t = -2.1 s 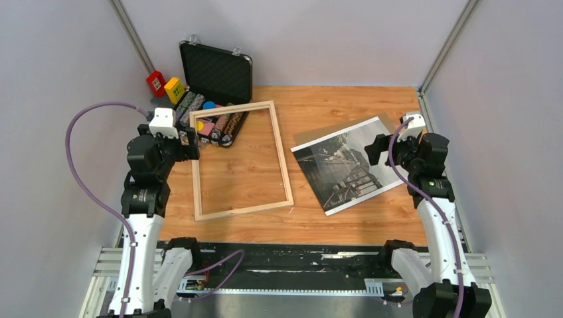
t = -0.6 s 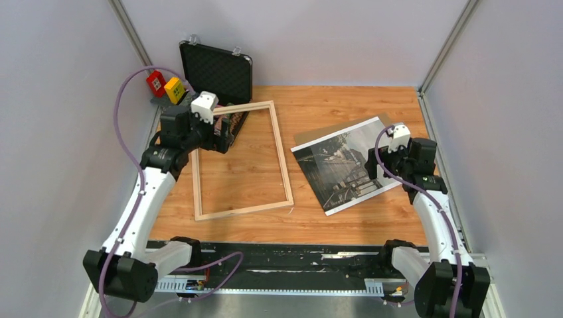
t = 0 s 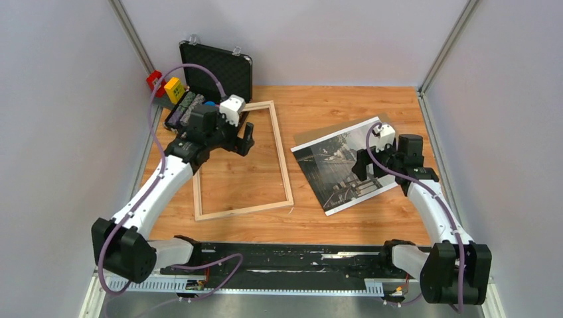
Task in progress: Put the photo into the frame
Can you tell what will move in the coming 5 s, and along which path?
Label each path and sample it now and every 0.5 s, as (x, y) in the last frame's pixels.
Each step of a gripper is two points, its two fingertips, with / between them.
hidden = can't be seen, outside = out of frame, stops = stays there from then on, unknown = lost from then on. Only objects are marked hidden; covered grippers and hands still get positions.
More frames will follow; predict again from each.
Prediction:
robot's left gripper: (232, 132)/(253, 142) (266, 140)/(287, 147) (271, 151)/(288, 154) (281, 159)/(291, 162) (275, 160)/(291, 166) (275, 155)/(296, 163) (309, 115)/(328, 126) (319, 138)/(334, 148) (321, 139)/(335, 149) (317, 146)/(329, 155) (316, 160)/(328, 166)
robot's right gripper: (352, 169)/(374, 160) (352, 167)/(375, 159) (353, 168)/(375, 160) (352, 168)/(375, 160) (355, 169)/(378, 161) (370, 177)/(395, 169) (394, 200)/(419, 190) (392, 208)/(415, 199) (392, 197)/(415, 192) (396, 183)/(418, 180) (400, 172)/(422, 170)

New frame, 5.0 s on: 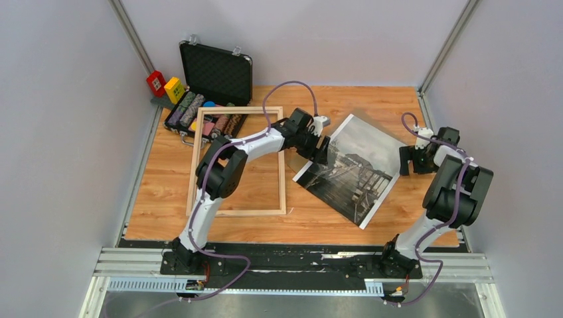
clear plastic sheet: (353, 164) (355, 164) (355, 164) (355, 164) (355, 164) (355, 164) (355, 164) (355, 163) (354, 161) (352, 148) (349, 125)
robot's left gripper: (316, 159)/(328, 165) (316, 155)/(333, 162) (306, 121)/(324, 124) (311, 129)/(328, 131) (322, 134)/(337, 136) (322, 135)/(337, 136) (321, 136)/(334, 137) (320, 138)/(334, 139) (317, 140)/(331, 141) (301, 108)/(315, 111) (292, 116)/(305, 120)
robot's right gripper: (400, 172)/(422, 170) (402, 167)/(424, 165) (406, 133)/(427, 137) (395, 128)/(411, 135) (387, 125)/(400, 132) (388, 123)/(399, 130) (389, 119)/(393, 123) (381, 135)/(383, 138) (383, 133)/(384, 133) (388, 117)/(388, 118) (377, 106)/(377, 107)

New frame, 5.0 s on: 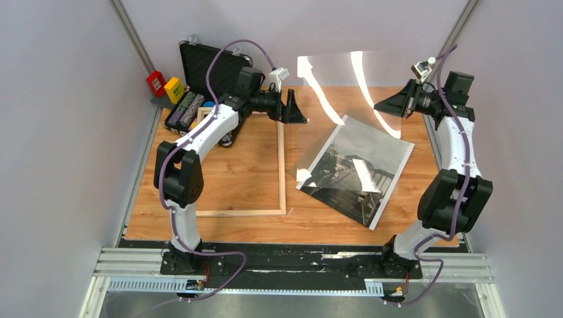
clear plastic sheet: (348, 123) (339, 121) (329, 118) (324, 119) (321, 121) (320, 122) (281, 130) (234, 136) (218, 128) (219, 130) (224, 129)
robot's left gripper: (293, 116)/(306, 120) (295, 113)/(302, 117) (293, 129)/(299, 130) (288, 121)/(292, 121) (288, 119)/(291, 118) (291, 121)/(291, 121) (279, 117)/(279, 117) (234, 120)/(234, 120) (198, 129)/(198, 129) (196, 131)/(196, 131) (200, 127)/(200, 127)
robot's right gripper: (374, 105)/(374, 106) (361, 105)/(361, 105) (353, 98)/(352, 99) (352, 98)/(352, 98) (348, 104)/(348, 104) (348, 104)/(348, 105) (343, 108)/(346, 115) (320, 123)/(331, 127) (292, 132)/(306, 133) (274, 144)/(288, 144) (282, 146)/(287, 146)

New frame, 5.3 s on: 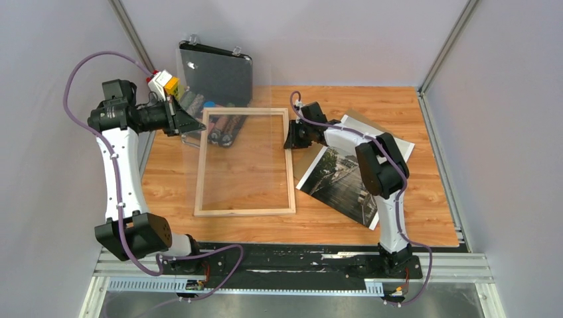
wooden picture frame: (245, 161) (259, 163) (261, 165) (260, 167) (259, 168) (259, 168) (259, 168) (259, 168) (256, 175) (252, 171) (252, 169)
black-and-white photo: (356, 170) (369, 166) stops
clear plastic sheet: (227, 128) (239, 138) (244, 143) (246, 147) (248, 149) (250, 152) (254, 155) (254, 157) (254, 161) stops
robot's left gripper: (205, 126)/(205, 126) (216, 131)/(216, 131) (225, 137)/(225, 137) (227, 138)/(227, 138) (228, 142)/(228, 142) (230, 143)/(230, 143) (234, 146)/(234, 146) (234, 151)/(234, 151) (234, 155)/(234, 155) (229, 156)/(229, 156) (229, 155)/(229, 155)
robot's right gripper: (287, 147)/(291, 147) (299, 145)/(303, 145) (302, 148)/(305, 148) (301, 151)/(305, 152) (295, 149)/(306, 151) (298, 139)/(313, 141) (302, 137)/(315, 139) (298, 149)/(307, 150) (294, 153)/(296, 153) (291, 147)/(294, 147) (292, 147)/(295, 148)

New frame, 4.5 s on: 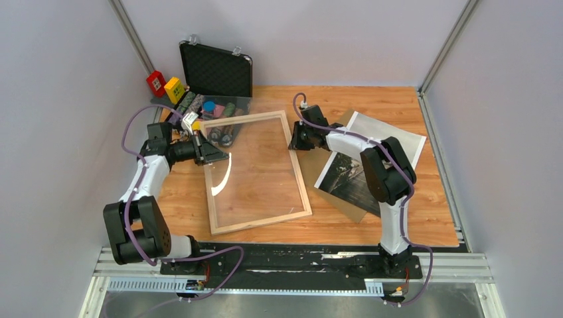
robot's right gripper: (291, 147)/(294, 147) (292, 147)/(295, 148) (287, 136)/(300, 138) (291, 130)/(304, 131) (290, 131)/(303, 132) (290, 133)/(302, 133) (291, 132)/(303, 133) (291, 132)/(303, 133) (291, 133)/(303, 133) (291, 136)/(304, 136) (289, 142)/(301, 142)

